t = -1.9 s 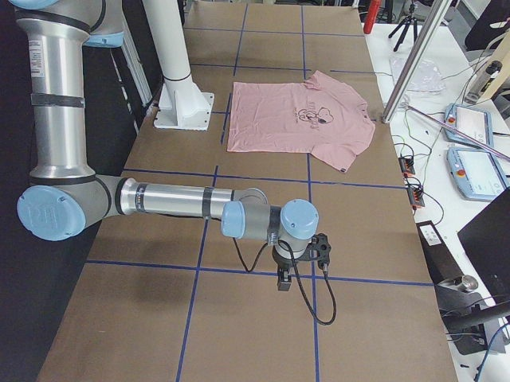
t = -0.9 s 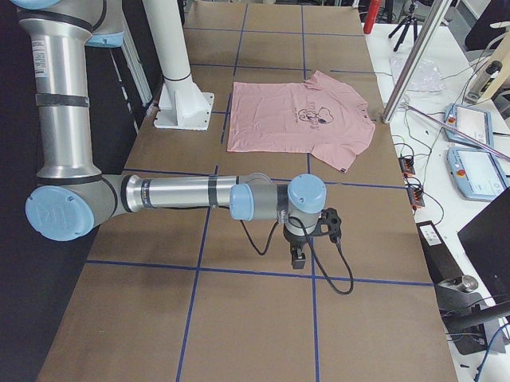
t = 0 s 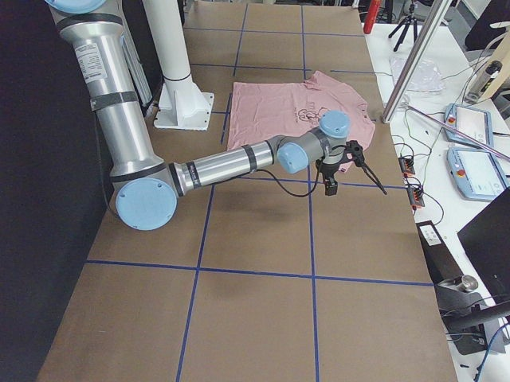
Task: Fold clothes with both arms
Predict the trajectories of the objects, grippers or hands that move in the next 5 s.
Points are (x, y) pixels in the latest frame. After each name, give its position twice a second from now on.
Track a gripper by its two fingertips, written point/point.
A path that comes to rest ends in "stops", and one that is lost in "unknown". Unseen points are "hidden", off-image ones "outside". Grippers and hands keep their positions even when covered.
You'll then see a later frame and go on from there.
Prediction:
robot's left gripper: outside/(307, 1) (320, 9)/(313, 14) (326, 13)/(320, 19) (328, 17)/(323, 24) (329, 19)/(324, 26) stops
robot's right gripper: (323, 170)/(330, 191) (337, 164)/(345, 183) (343, 152)/(349, 170) (341, 155)/(347, 172) (341, 161)/(346, 177) (341, 162)/(346, 177) (343, 168)/(344, 173) (345, 163)/(345, 164) (343, 139)/(343, 139) (342, 114)/(343, 114) (339, 107)/(341, 113)

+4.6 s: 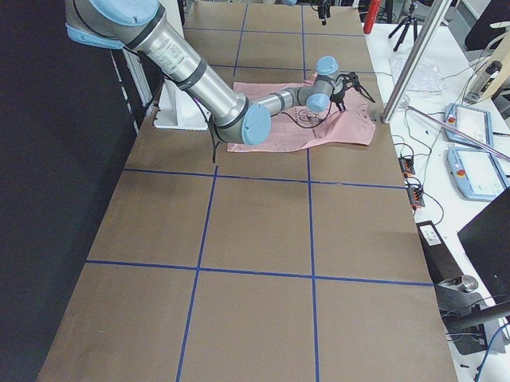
robot's left gripper: (328, 20)/(324, 27) (327, 23)/(323, 30) (326, 35)/(324, 41) (320, 58)/(322, 66) (317, 69)/(318, 76) (316, 72)/(318, 78) (317, 75)/(317, 75) (321, 73)/(321, 74) (328, 86)/(328, 86) (328, 94)/(329, 94) (323, 90)/(327, 95)
robot's right gripper: (342, 112)/(342, 112) (338, 107)/(341, 114) (334, 102)/(339, 116) (334, 112)/(337, 128) (335, 124)/(339, 142) (334, 125)/(339, 142) (333, 126)/(337, 143) (332, 128)/(337, 145) (331, 130)/(335, 147) (330, 132)/(334, 149) (324, 132)/(328, 150)

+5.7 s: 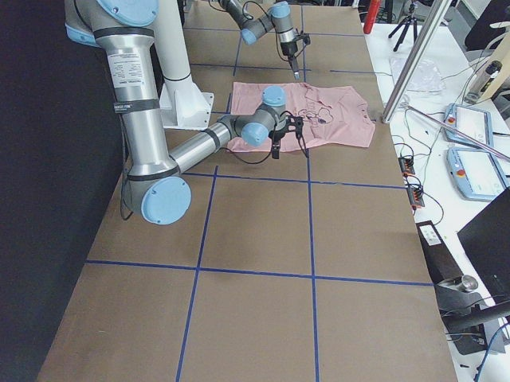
robot's left gripper: (297, 75)/(299, 81) (278, 68)/(279, 74) (276, 68)/(277, 74) (276, 68)/(277, 74) (276, 68)/(277, 74) (276, 68)/(277, 75) (275, 69)/(276, 75) (252, 77)/(255, 84) (241, 77)/(244, 86) stops
robot's right gripper: (280, 140)/(279, 157) (248, 137)/(246, 154) (234, 140)/(231, 155) (230, 141)/(228, 156) (229, 142)/(228, 155) (229, 148)/(229, 152) (230, 149)/(230, 149) (230, 145)/(230, 145) stops

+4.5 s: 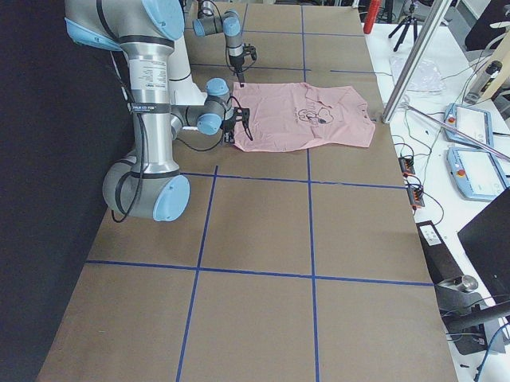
pink T-shirt: (300, 117) (300, 117) (300, 117) (300, 117) (299, 117) (296, 116) (278, 116) (280, 117) (283, 119) (290, 119) (297, 119)
robot's left gripper: (239, 78)/(242, 88) (238, 78)/(240, 88) (236, 79)/(238, 89) (237, 85)/(237, 87) (236, 85)/(236, 85) (235, 79)/(235, 79) (226, 67)/(226, 67) (219, 63)/(219, 63) (238, 62)/(238, 62) (264, 63)/(264, 63) (295, 63)/(295, 63)
robot's right gripper: (233, 142)/(233, 143) (233, 142)/(233, 142) (233, 142)/(233, 143) (233, 142)/(233, 142) (234, 140)/(234, 141) (231, 140)/(231, 140) (208, 134)/(208, 134) (203, 127)/(203, 127) (240, 122)/(239, 122) (278, 126)/(279, 127) (303, 134)/(303, 134)

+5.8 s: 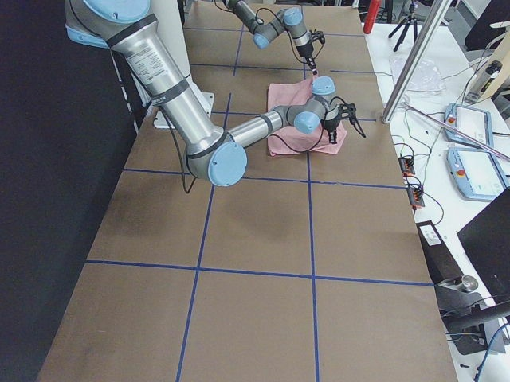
robot's left gripper: (315, 75)/(315, 75) (320, 80)/(320, 80) (322, 79)/(322, 80) stops
robot's right gripper: (335, 143)/(335, 143) (343, 145)/(343, 146) (344, 147)/(344, 147) (344, 143)/(344, 144) (342, 140)/(343, 148) (328, 133)/(328, 149) (296, 135)/(294, 151) (282, 141)/(279, 157) (279, 146)/(277, 160) (278, 151)/(277, 157) (275, 155)/(275, 155)

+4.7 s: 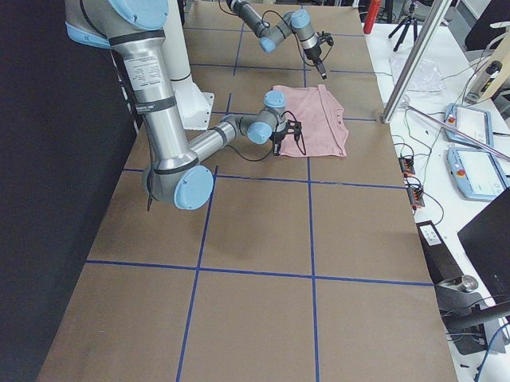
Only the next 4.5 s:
pink T-shirt: (309, 122) (290, 130) (271, 138) (262, 142) stops
robot's left gripper: (320, 72)/(324, 80) (320, 72)/(324, 79) (317, 71)/(322, 78) (313, 73)/(317, 80) (288, 83)/(293, 91) (265, 93)/(271, 101) (262, 94)/(269, 102) (260, 96)/(266, 103) (258, 99)/(262, 105) (258, 100)/(259, 102)
robot's right gripper: (278, 154)/(278, 155) (263, 155)/(263, 155) (219, 157)/(219, 157) (198, 144)/(198, 150) (212, 126)/(210, 142) (233, 118)/(230, 135) (240, 115)/(237, 133) stops

